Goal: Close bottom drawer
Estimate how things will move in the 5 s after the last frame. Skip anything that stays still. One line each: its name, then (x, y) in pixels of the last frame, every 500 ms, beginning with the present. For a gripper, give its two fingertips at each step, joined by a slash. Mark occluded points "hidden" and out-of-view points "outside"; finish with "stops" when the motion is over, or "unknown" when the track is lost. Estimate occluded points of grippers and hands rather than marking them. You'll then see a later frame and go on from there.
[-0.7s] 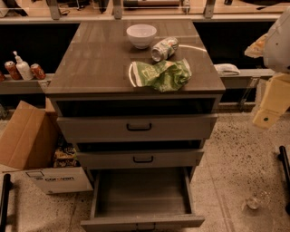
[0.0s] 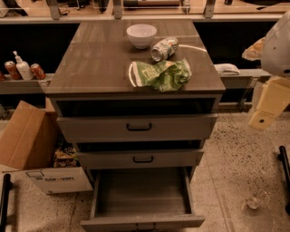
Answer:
robot gripper with yellow fingers: (242, 56)/(251, 131) (218, 88)/(224, 153) (204, 110)/(209, 169) (197, 128)/(202, 183) (193, 149)/(200, 201) (192, 170)/(198, 217) (189, 182)/(196, 225) (184, 189)/(194, 228) (180, 197)/(192, 230) (178, 207)/(190, 230) (178, 223)/(185, 230)

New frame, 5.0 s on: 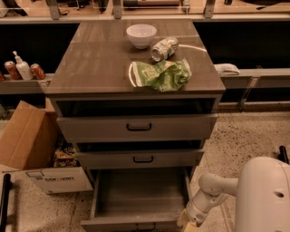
gray drawer with black handle: (143, 199) (143, 199) (143, 199) (143, 199) (142, 194) (142, 194) (142, 190) (142, 186) (142, 180) (141, 174) (141, 172)
robot gripper with yellow fingers: (178, 223)/(185, 230) (176, 229)/(181, 230) (173, 230)/(178, 230) (170, 230)/(175, 230) (167, 230)/(172, 230) (167, 228)/(172, 230) (167, 225)/(172, 229) (166, 219)/(172, 223) (165, 213)/(170, 217) (163, 207)/(168, 212) (160, 193)/(165, 198)

